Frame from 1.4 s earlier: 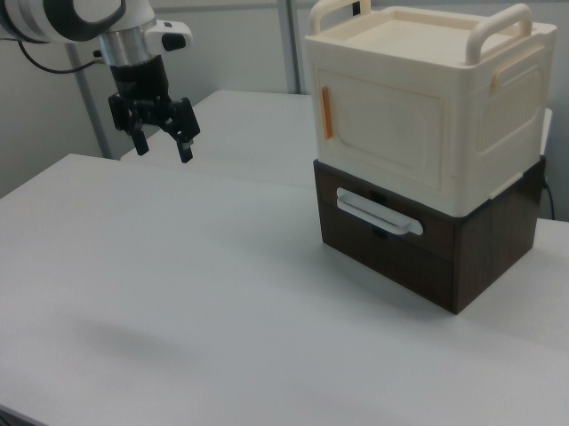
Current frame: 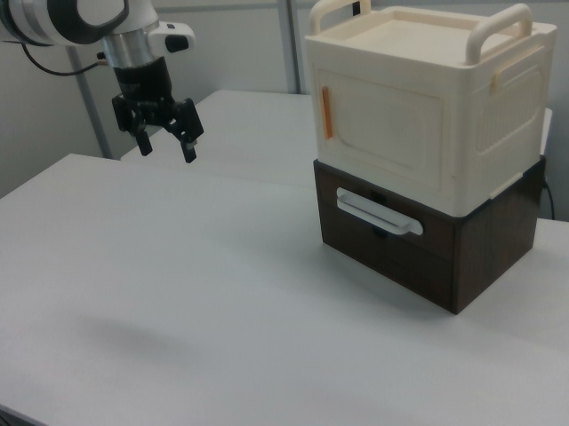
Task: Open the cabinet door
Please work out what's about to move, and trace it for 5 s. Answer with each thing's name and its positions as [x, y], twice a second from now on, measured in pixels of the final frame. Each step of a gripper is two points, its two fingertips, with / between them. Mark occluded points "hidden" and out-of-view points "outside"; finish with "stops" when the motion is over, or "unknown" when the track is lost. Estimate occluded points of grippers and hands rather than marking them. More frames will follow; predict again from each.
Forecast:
cream cabinet door with orange handle: [380, 127] [380, 127] [380, 127] [380, 127] [380, 127] [380, 127] [380, 127] [380, 127] [377, 129] [372, 133] [367, 139]
gripper: [191, 160]/[151, 154] [228, 138]/[185, 135] [264, 106]/[226, 106] [292, 104]/[265, 102] [317, 103]/[292, 99] [326, 98]/[301, 94] [334, 100]/[313, 96] [327, 98]/[322, 97] [323, 101]/[318, 100] [308, 110]/[303, 109] [302, 128]/[288, 125]

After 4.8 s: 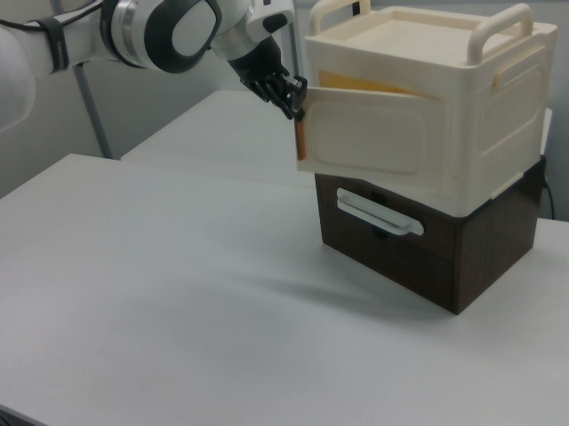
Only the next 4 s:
cream cabinet door with orange handle: [369, 136] [363, 147] [364, 158] [376, 170] [388, 182] [401, 186] stops
gripper: [301, 118]/[295, 116] [303, 153]/[278, 146] [321, 191]/[277, 176] [349, 223]/[301, 203] [395, 267]/[340, 239] [365, 223]/[308, 198] [253, 135]/[212, 115] [188, 137]/[150, 123] [184, 156]/[145, 147]

